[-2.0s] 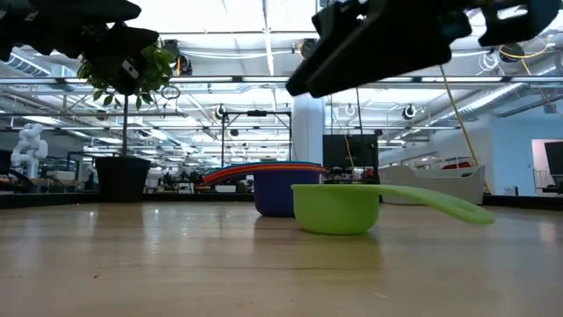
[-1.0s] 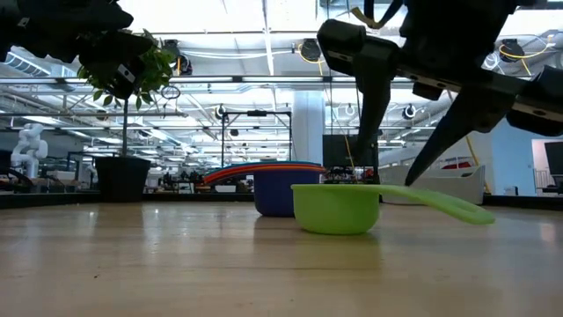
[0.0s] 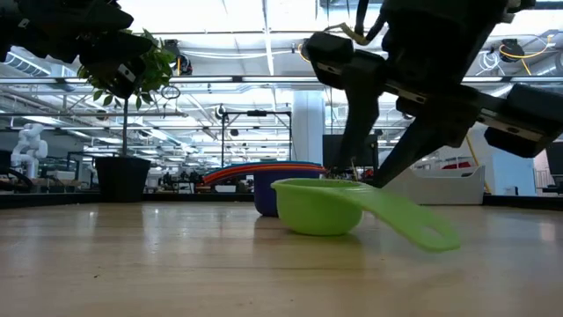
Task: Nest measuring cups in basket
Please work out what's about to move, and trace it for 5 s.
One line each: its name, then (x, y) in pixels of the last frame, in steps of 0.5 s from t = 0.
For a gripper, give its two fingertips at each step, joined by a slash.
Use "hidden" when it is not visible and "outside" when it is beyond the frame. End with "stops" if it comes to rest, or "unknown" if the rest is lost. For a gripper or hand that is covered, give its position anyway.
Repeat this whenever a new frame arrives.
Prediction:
green measuring cup: (347, 210) (331, 192) (268, 141) (254, 96) (288, 139) (293, 151) (291, 163) (290, 170) stops
robot's left gripper: (149, 42)/(130, 20) (149, 42)/(130, 19) (151, 43)/(134, 20) (154, 44)/(137, 20) (153, 46)/(136, 24) (151, 52)/(134, 31) (136, 44)/(115, 21) (135, 44)/(113, 20) (135, 45)/(113, 22) (135, 46)/(113, 23) (135, 53)/(115, 31)
robot's right gripper: (368, 179)/(340, 164) (365, 213)/(359, 210) (296, 141)/(296, 140) (251, 87)/(251, 87) (287, 131)/(287, 131) (296, 142)/(297, 142) (283, 137)/(290, 140) (266, 126)/(273, 132) (363, 136)/(357, 147) (553, 126)/(507, 147) outside

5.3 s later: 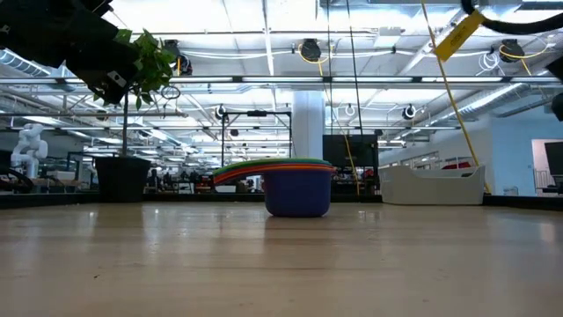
blue measuring cup: hidden hidden hidden hidden hidden (560, 168) (545, 173) (457, 188) (440, 187) (404, 188) (381, 188)
robot's right gripper: outside outside outside outside outside outside (555, 252)/(555, 252) (452, 228)/(452, 228) (439, 225)/(439, 225) (414, 220)/(414, 220) (396, 218)/(396, 218)

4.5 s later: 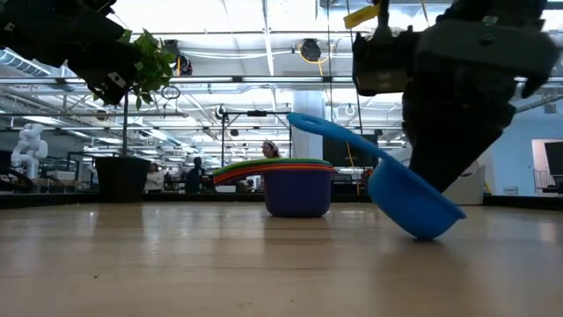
blue measuring cup: (404, 188) (381, 188) (349, 161) (317, 133) (292, 114) (286, 117) (295, 135) (292, 154) (290, 165) stops
robot's left gripper: (140, 53)/(121, 31) (140, 53)/(121, 31) (140, 53)/(121, 31) (143, 54)/(125, 33) (144, 54)/(126, 33) (141, 54)/(122, 32) (143, 58)/(126, 38) (143, 59)/(126, 39) (142, 64)/(124, 44) (141, 68)/(123, 49) (132, 85)/(116, 65)
robot's right gripper: (414, 220)/(414, 220) (396, 218)/(396, 218) (367, 209)/(367, 209) (322, 165)/(322, 165) (299, 115)/(299, 115) (295, 132)/(295, 132) (307, 152)/(307, 152) (305, 153)/(307, 154) (301, 151)/(306, 153) (248, 96)/(252, 100) outside

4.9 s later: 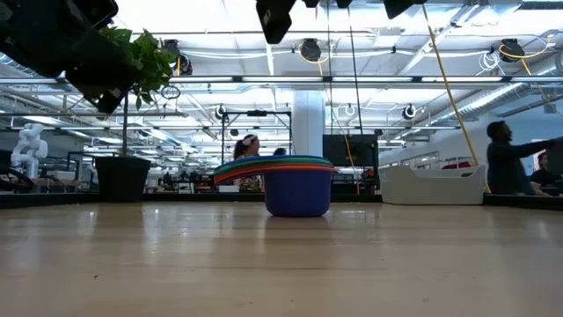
yellow measuring cup: hidden hidden hidden hidden hidden (9, 217) (28, 211) (37, 211) stops
robot's left gripper: (139, 75)/(123, 56) (53, 85)/(24, 54) outside outside outside outside (23, 203)/(7, 208) (18, 197)/(0, 201) (2, 201)/outside (19, 197)/outside (36, 192)/(4, 203)
robot's right gripper: outside outside (235, 60)/(233, 66) (251, 101)/(250, 104) (250, 100)/(249, 103) (250, 99)/(249, 103) (251, 101)/(249, 104) (259, 114)/(257, 117) stops

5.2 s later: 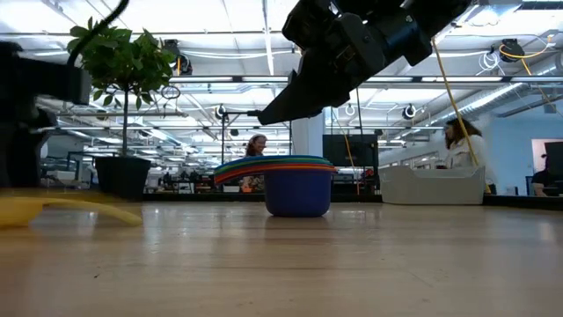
yellow measuring cup: (40, 209) (53, 203) (64, 207) (142, 144) (220, 81) (259, 80) (287, 90) (299, 118) (310, 129) (314, 159) (314, 159)
robot's left gripper: (35, 206)/(8, 221) (42, 219)/(34, 225) (62, 209)/(61, 210) (124, 171)/(124, 171) (212, 83)/(212, 83) (251, 85)/(251, 85) (276, 86)/(276, 86) (290, 128)/(290, 128) (301, 130)/(301, 130) (300, 130)/(300, 131) (299, 125)/(299, 124)
robot's right gripper: (261, 117)/(260, 120) (263, 120)/(262, 123) (299, 142)/(300, 140) (313, 78)/(315, 78) (351, 71)/(353, 72) (382, 126)/(383, 126) (414, 154)/(415, 154) (410, 149)/(412, 151) (412, 146)/(415, 150) (409, 134)/(411, 140) (429, 161)/(432, 164)

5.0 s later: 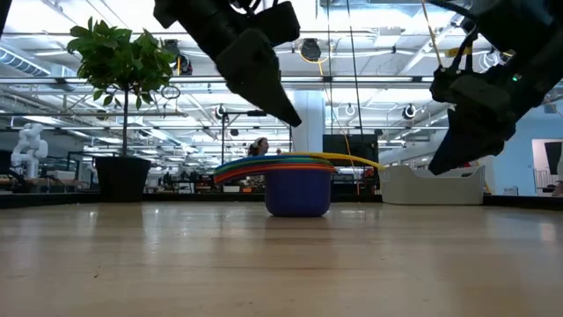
yellow measuring cup: (314, 159) (314, 159) (314, 159) (314, 159) (314, 159) (314, 159) (314, 159) (314, 159) (313, 160) (311, 160) (301, 159)
robot's left gripper: (299, 125)/(299, 124) (226, 150)/(216, 150) (227, 128)/(215, 126) (254, 118)/(246, 114) (277, 81)/(268, 71) (226, 157)/(219, 153) (190, 202)/(184, 204) (170, 217)/(164, 222) (172, 214)/(170, 222) (174, 213)/(172, 221) (177, 210)/(177, 218)
robot's right gripper: (429, 161)/(432, 164) (430, 188)/(431, 189) (408, 194)/(408, 193) (405, 195)/(403, 194) (387, 181)/(386, 181) (383, 180)/(384, 179) (362, 155)/(363, 156) (377, 165)/(378, 164) (362, 177)/(364, 177) (349, 140)/(349, 143) (363, 172)/(365, 172)

